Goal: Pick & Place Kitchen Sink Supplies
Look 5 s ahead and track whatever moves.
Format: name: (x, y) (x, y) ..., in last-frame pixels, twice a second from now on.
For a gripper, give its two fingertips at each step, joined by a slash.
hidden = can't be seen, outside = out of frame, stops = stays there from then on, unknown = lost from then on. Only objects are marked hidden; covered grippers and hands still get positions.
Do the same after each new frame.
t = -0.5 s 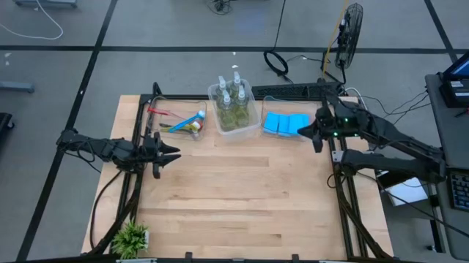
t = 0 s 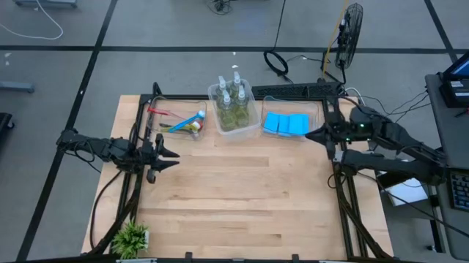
robot's right gripper: (304, 136)/(304, 136) (303, 137)/(303, 137) (306, 140)/(306, 140) (296, 142)/(296, 142) stops

